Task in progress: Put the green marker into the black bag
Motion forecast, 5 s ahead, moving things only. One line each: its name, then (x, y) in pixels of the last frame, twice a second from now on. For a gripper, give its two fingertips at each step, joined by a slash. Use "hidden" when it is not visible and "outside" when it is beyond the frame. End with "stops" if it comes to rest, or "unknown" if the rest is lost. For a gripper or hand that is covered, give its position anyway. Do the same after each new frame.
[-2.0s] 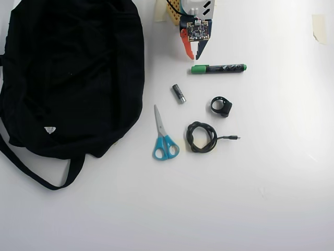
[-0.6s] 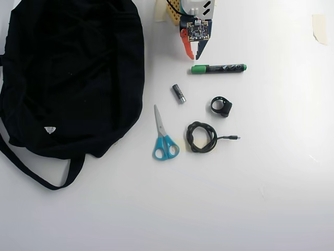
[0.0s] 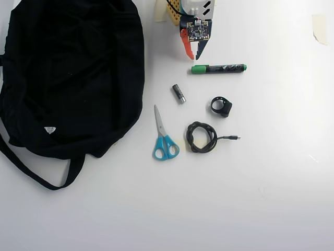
gripper: (199, 60)/(199, 60) (205, 81)/(204, 81) (210, 119)/(210, 119) (216, 138)/(216, 138) (217, 140)/(217, 140) (227, 110)/(227, 110) (218, 82)/(218, 82) (214, 66)/(214, 66) (215, 64)/(215, 64) (218, 61)/(218, 61) (234, 55)/(234, 56)

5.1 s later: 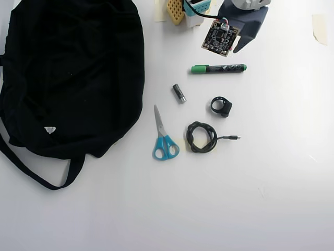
gripper: (234, 55)/(234, 55) (227, 52)/(227, 52) (228, 62)/(226, 62) (227, 70)/(209, 73) (234, 74)/(215, 79) (237, 72)/(218, 78) (233, 74)/(214, 79) (233, 75)/(214, 80) (235, 80)/(217, 85) (242, 75)/(224, 82) (236, 79)/(219, 84)

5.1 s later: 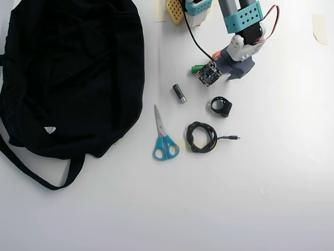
green marker: (219, 68) (219, 71) (219, 73) (220, 76) (222, 78) (223, 72) (192, 67) (144, 65) (118, 59) (91, 54) (80, 51)
gripper: (234, 80)/(217, 85) (234, 80)/(219, 84) (233, 80)/(225, 82) (232, 80)/(229, 81) (233, 80)/(229, 81) (236, 73)/(232, 74) (214, 75)/(210, 76) (154, 72)/(150, 71) (94, 64)/(91, 62) (99, 67)/(85, 58) (207, 68)/(206, 69)

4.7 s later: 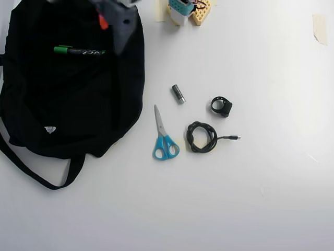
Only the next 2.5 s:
gripper: (150, 74)/(130, 71) (206, 58)/(205, 58) (201, 61)/(201, 61) (197, 59)/(197, 59) stops

